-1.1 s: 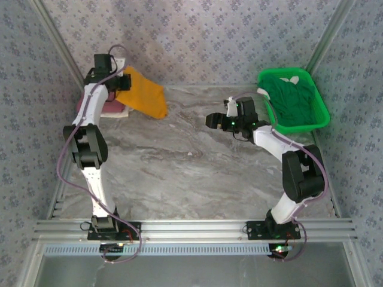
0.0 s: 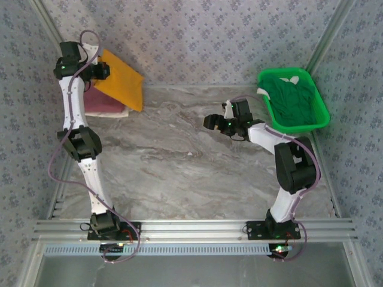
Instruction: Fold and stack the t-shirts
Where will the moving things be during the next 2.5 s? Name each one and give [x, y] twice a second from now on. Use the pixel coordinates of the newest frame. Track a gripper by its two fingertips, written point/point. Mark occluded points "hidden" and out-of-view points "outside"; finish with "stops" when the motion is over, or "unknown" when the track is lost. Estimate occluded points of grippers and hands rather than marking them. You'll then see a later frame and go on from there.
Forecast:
orange folded t-shirt: [120, 81] [113, 88] [108, 97] stops
robot's left gripper: [109, 70]/[109, 70] [96, 74]/[97, 74] [65, 68]/[84, 68] [102, 107]/[123, 104] [102, 144]/[123, 139] [104, 141]/[125, 137]
robot's right gripper: [204, 123]/[216, 128] [204, 123]/[216, 128] [202, 120]/[214, 125] [220, 117]/[238, 118] [254, 134]/[276, 136] [259, 137]/[280, 139]

